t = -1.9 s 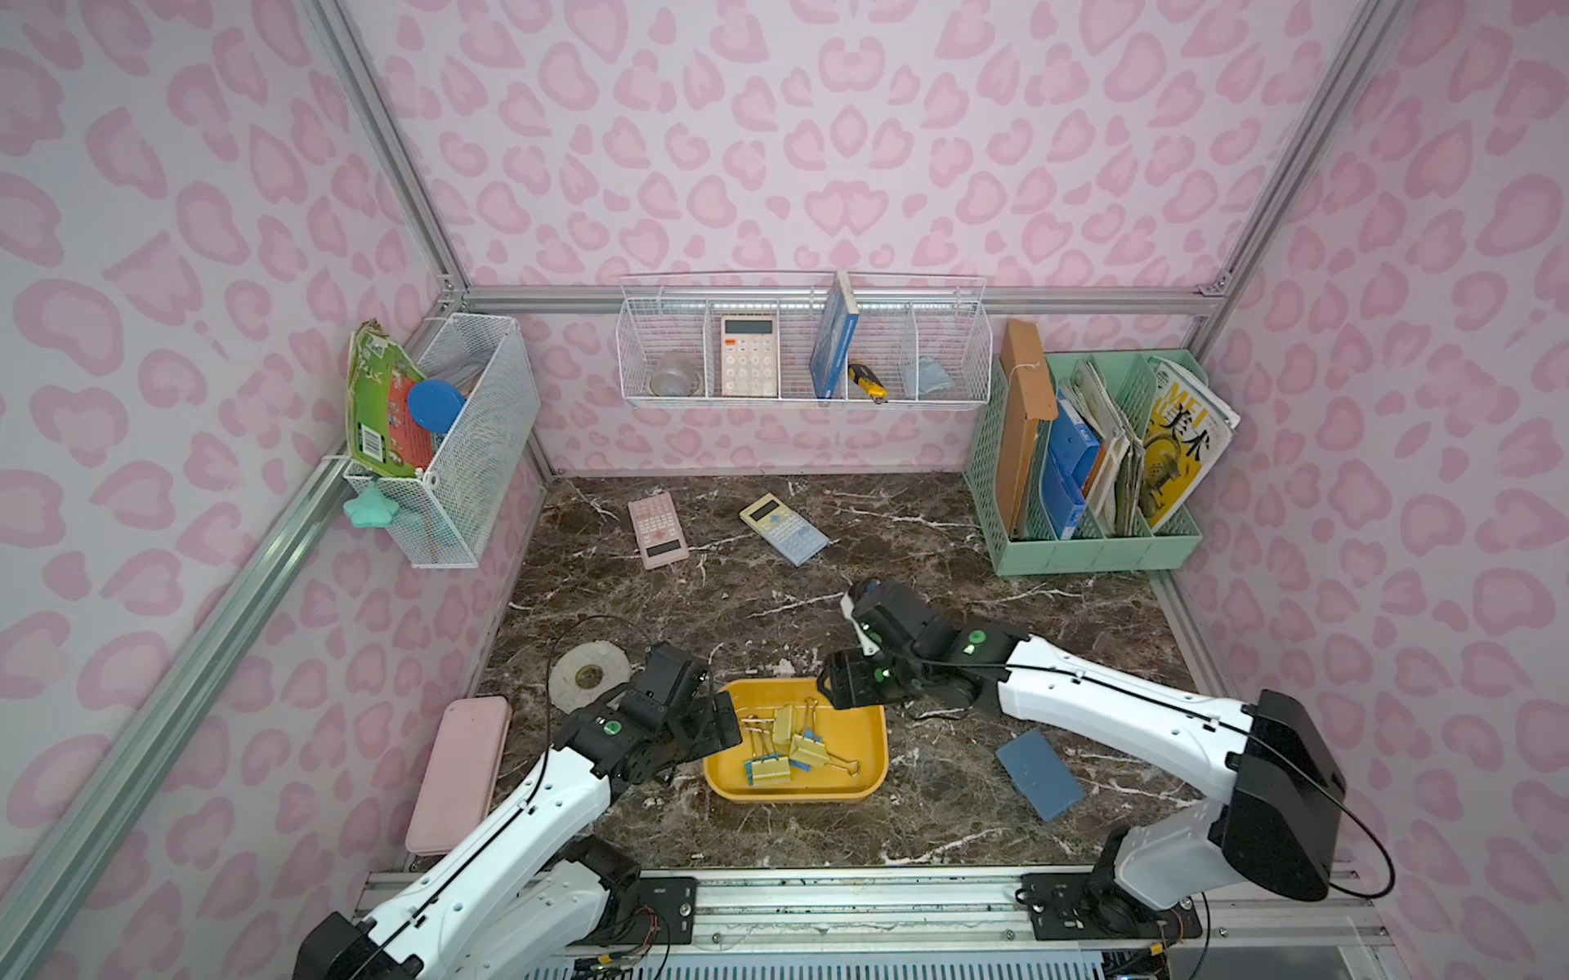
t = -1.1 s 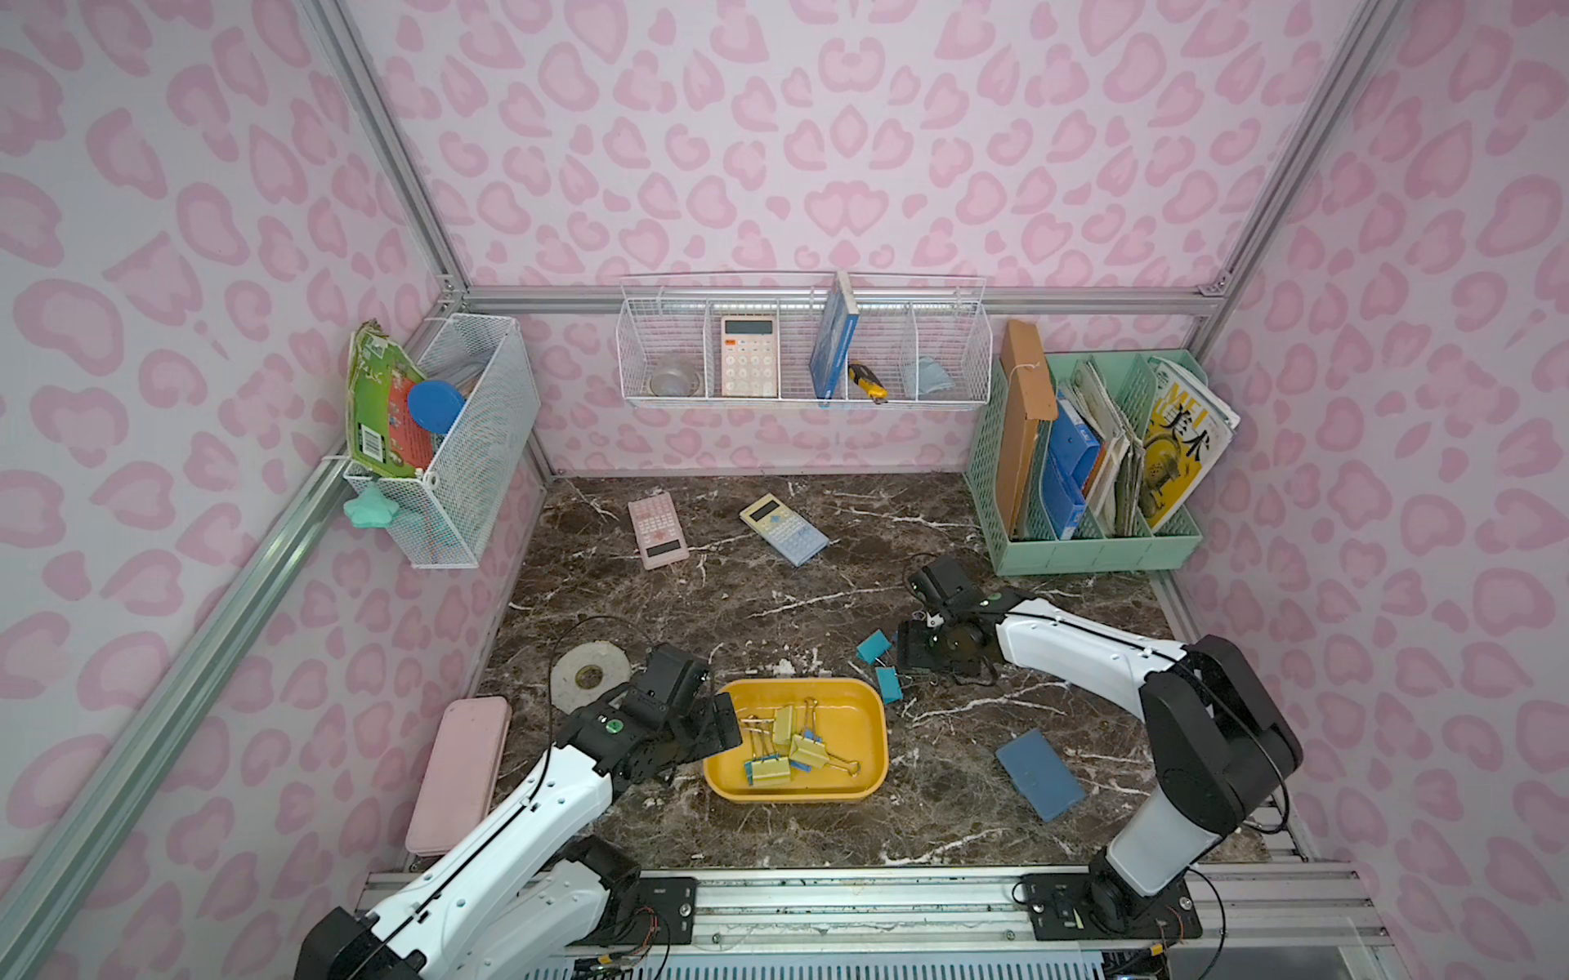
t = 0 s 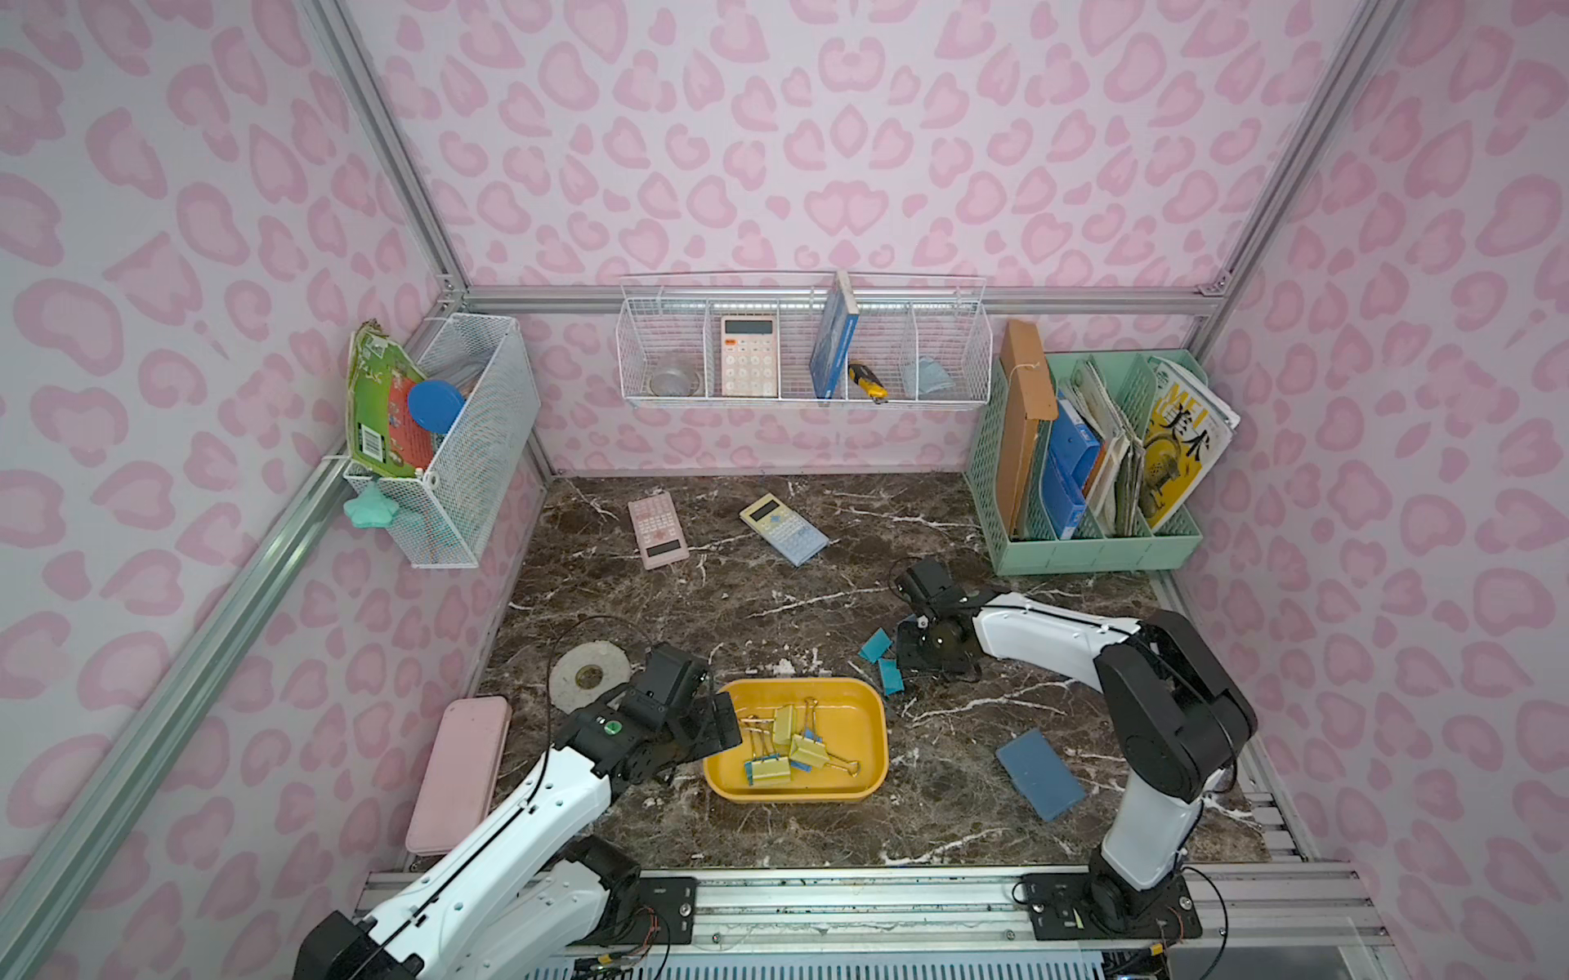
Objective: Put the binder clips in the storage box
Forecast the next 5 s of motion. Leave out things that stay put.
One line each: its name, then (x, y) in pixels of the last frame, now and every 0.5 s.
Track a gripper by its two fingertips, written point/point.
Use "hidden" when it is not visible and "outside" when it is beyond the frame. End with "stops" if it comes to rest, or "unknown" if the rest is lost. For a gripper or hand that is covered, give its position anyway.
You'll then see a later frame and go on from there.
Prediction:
robot's right gripper: (903, 657)/(935, 661) (906, 644)/(935, 645) (805, 707)/(835, 698) (783, 716)/(826, 704) (881, 648)/(923, 642) (890, 638)/(928, 615) (890, 650)/(925, 628) (896, 650)/(922, 636) (896, 615)/(920, 601) (803, 721)/(824, 698) (820, 713)/(856, 683)

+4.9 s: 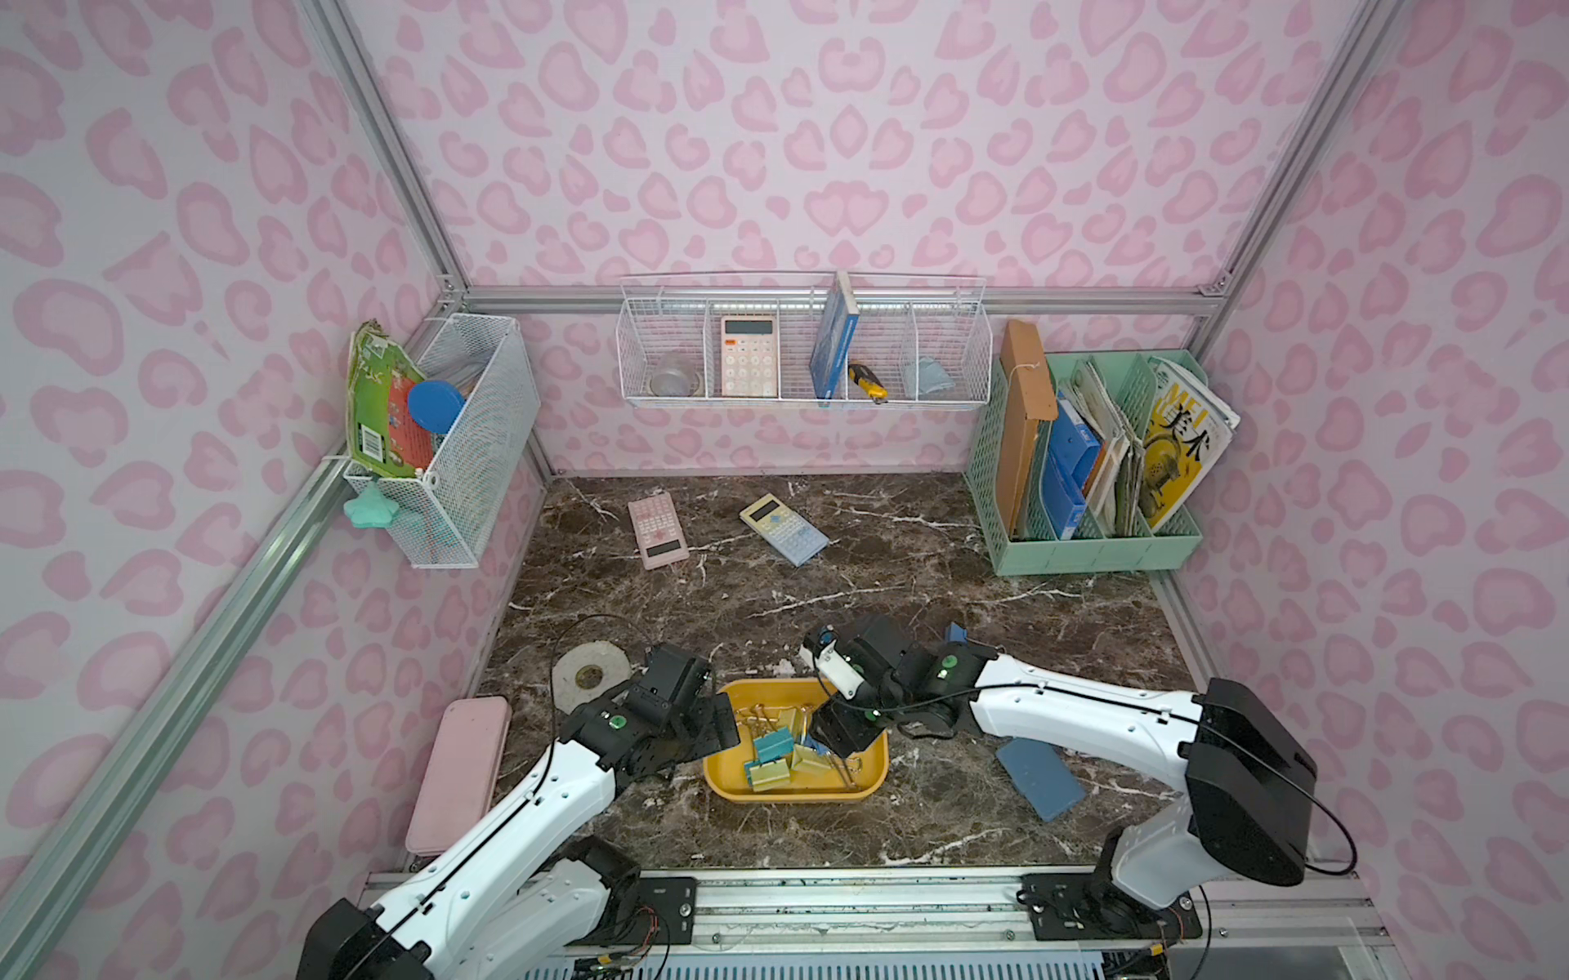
robot's right gripper: (812, 732)/(845, 700) (932, 623)/(974, 614) (968, 653)/(989, 653) (961, 649)/(972, 648) (940, 642)/(952, 641) (923, 633)/(963, 622) (924, 636)/(959, 614) (919, 647)/(951, 623) (929, 634)/(945, 623) (858, 646)/(877, 626) (791, 738)/(809, 711)

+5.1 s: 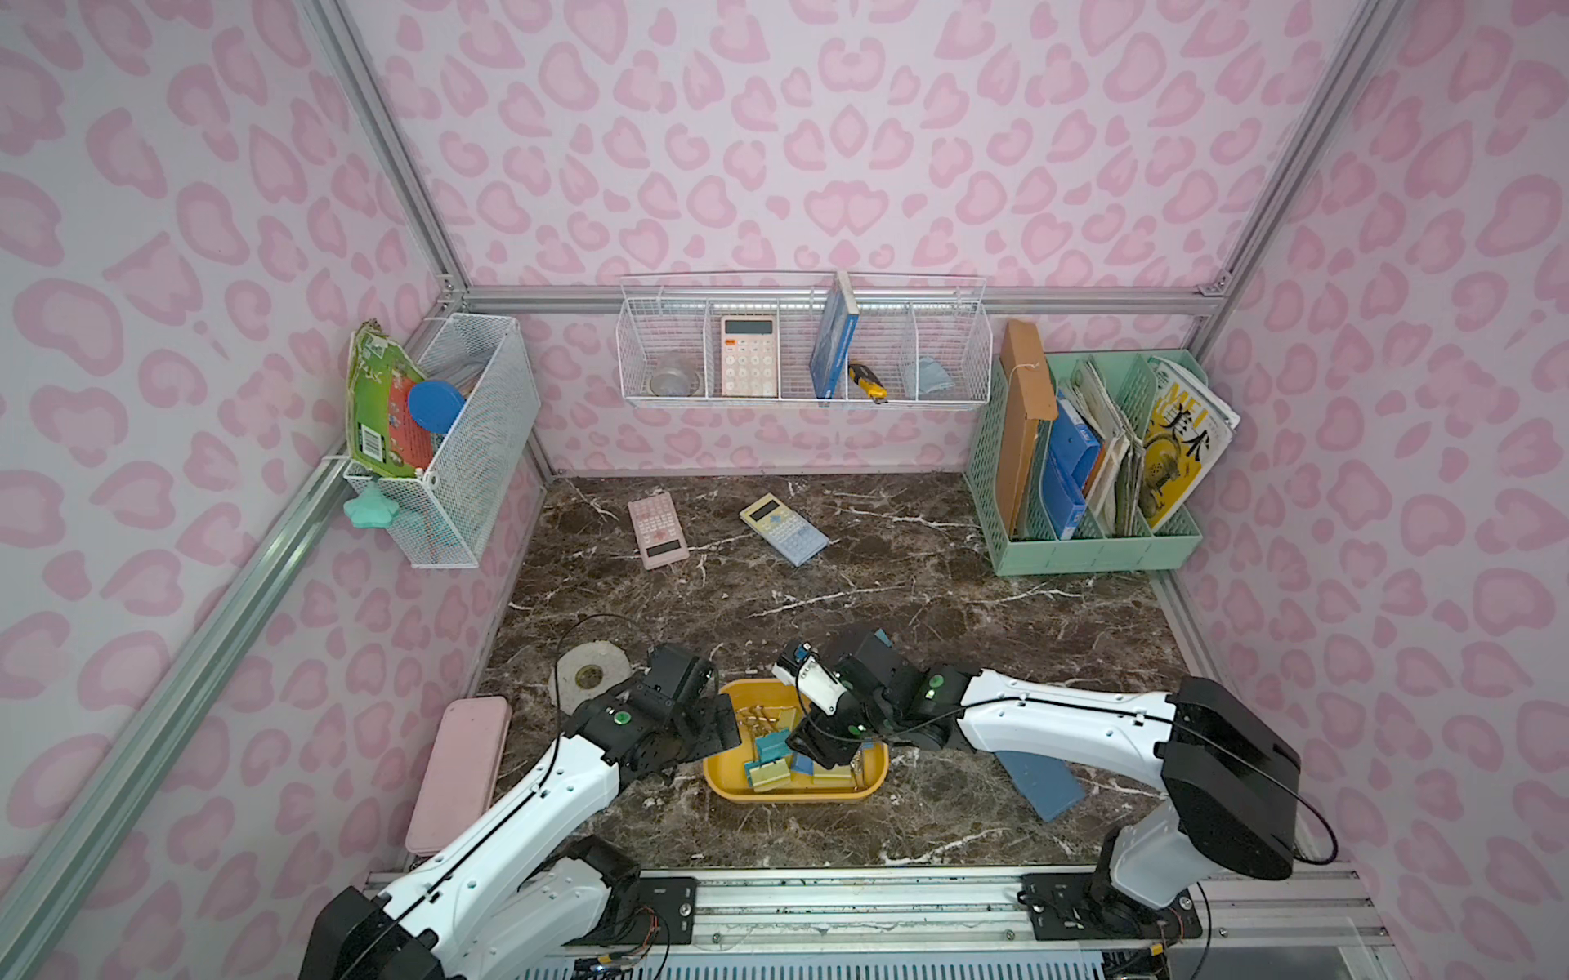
teal binder clip: (875, 644) (875, 644) (875, 644) hidden hidden hidden hidden hidden hidden hidden (824, 737)
robot's left gripper: (677, 742)/(735, 723) (677, 743)/(735, 723) (676, 742)/(734, 723) (685, 747)/(743, 727) (664, 770)/(723, 749) (637, 782)/(696, 755) (640, 783)/(699, 756) stops
robot's right gripper: (788, 744)/(811, 711) (866, 647)/(882, 639) (852, 629)/(881, 615) (867, 656)/(898, 632) (867, 654)/(899, 628) (863, 660)/(894, 631) (861, 660)/(890, 631) (861, 646)/(881, 628) (807, 674)/(826, 648) (780, 727)/(802, 689) (862, 715)/(890, 673)

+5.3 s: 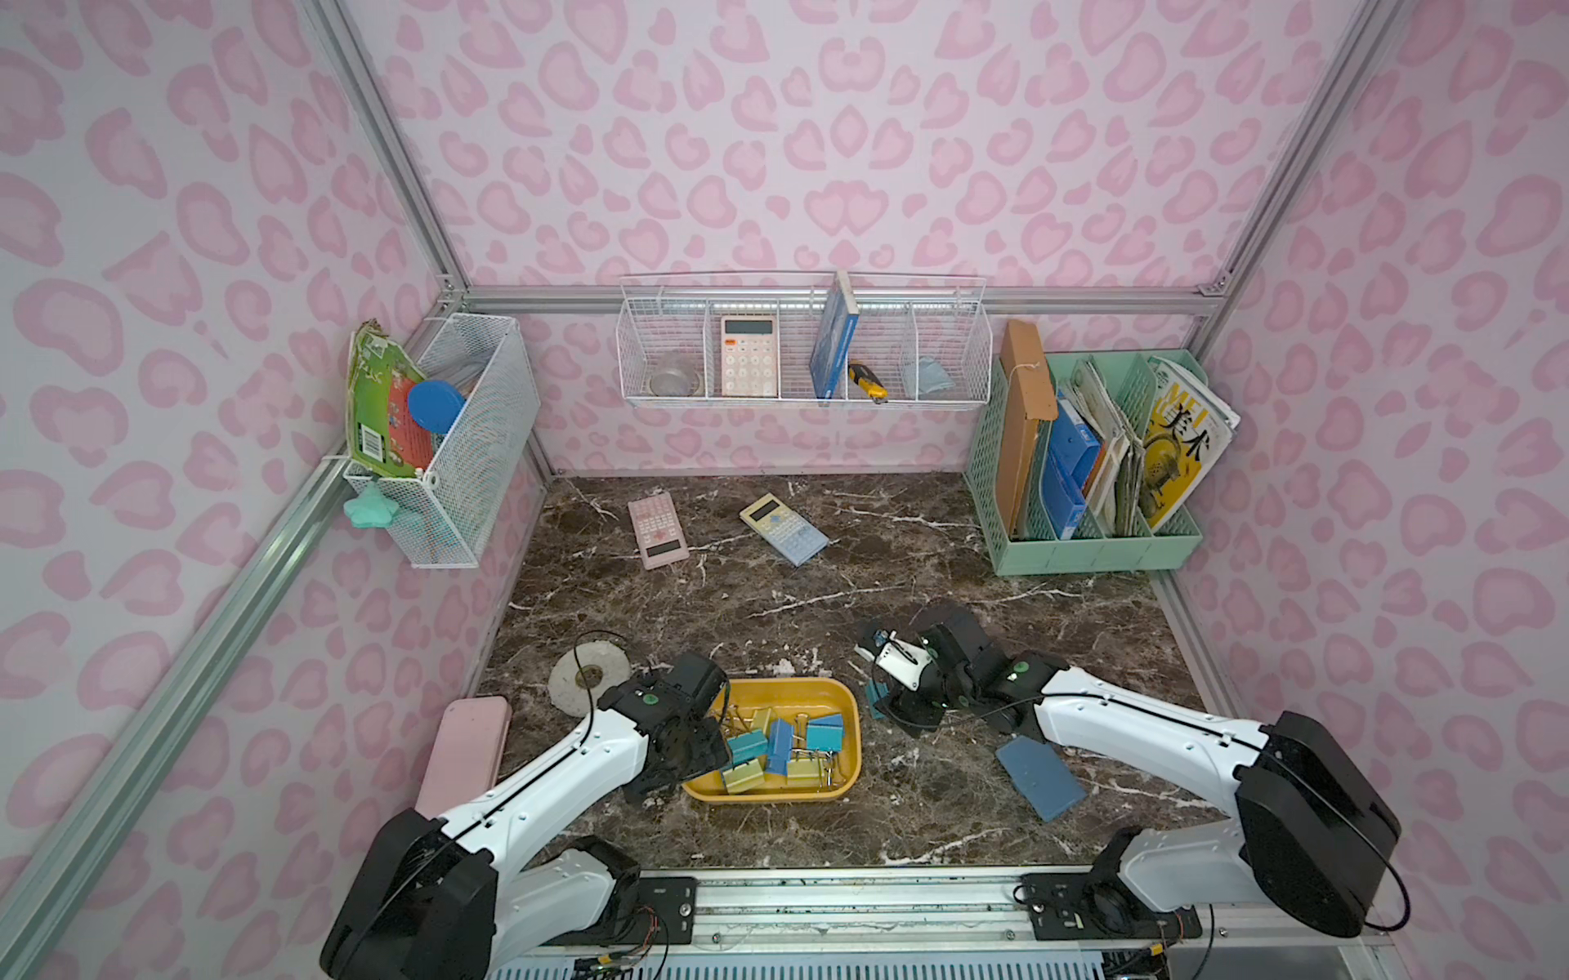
teal binder clip: (880, 701) (880, 701) (883, 706) (881, 704) (873, 698) (878, 691) hidden hidden (807, 745) stops
robot's left gripper: (654, 779)/(713, 755) (657, 777)/(715, 753) (658, 777)/(716, 753) (658, 778)/(716, 754) (658, 778)/(716, 754) (659, 778)/(717, 755) (661, 773)/(720, 750) (651, 742)/(712, 716) (599, 678)/(661, 641) (519, 620)/(583, 585) (562, 630)/(621, 607)
robot's right gripper: (876, 708)/(900, 662) (891, 718)/(899, 668) (882, 728)/(884, 678) (880, 729)/(880, 680) (871, 720)/(870, 679) (878, 706)/(879, 678) (833, 697)/(833, 663) (798, 749)/(797, 700) (840, 658)/(868, 594) (1015, 578)/(1083, 571) (1057, 614)/(1126, 621)

